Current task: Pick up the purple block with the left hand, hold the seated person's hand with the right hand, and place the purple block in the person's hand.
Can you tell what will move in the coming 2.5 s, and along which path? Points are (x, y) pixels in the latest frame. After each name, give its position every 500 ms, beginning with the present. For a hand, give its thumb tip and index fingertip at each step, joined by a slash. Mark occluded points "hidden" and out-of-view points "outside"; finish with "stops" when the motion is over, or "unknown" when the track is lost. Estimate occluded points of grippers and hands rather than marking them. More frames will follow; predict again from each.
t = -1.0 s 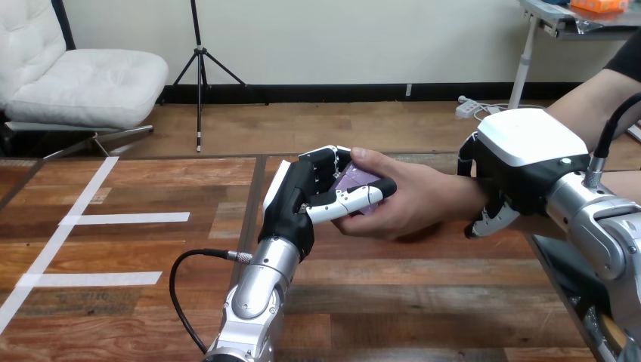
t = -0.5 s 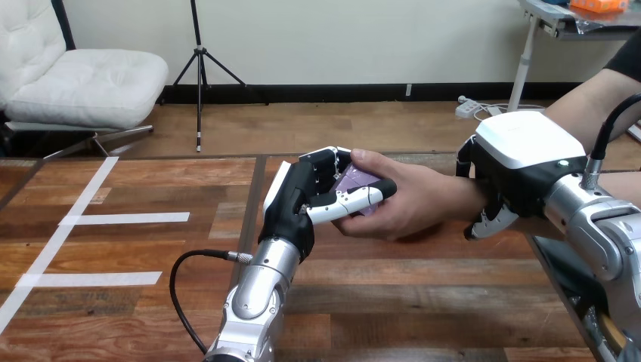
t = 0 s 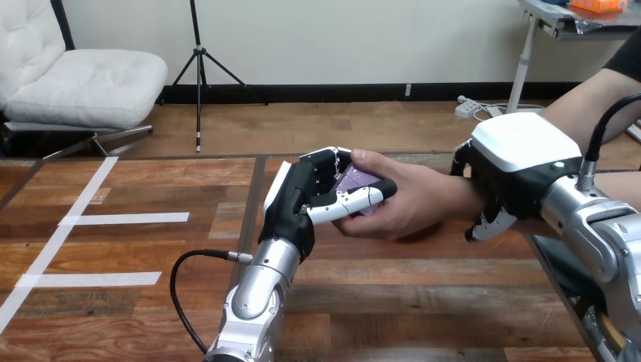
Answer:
left robot hand: (396, 186)/(354, 154) (398, 193)/(365, 152) (407, 197)/(382, 148) (406, 192)/(371, 138) (405, 186)/(360, 129) (405, 183)/(354, 123)
right robot hand: (468, 237)/(454, 179) (470, 236)/(448, 173) (471, 237)/(447, 167) (469, 236)/(444, 164) (467, 235)/(441, 161) (466, 234)/(440, 159)

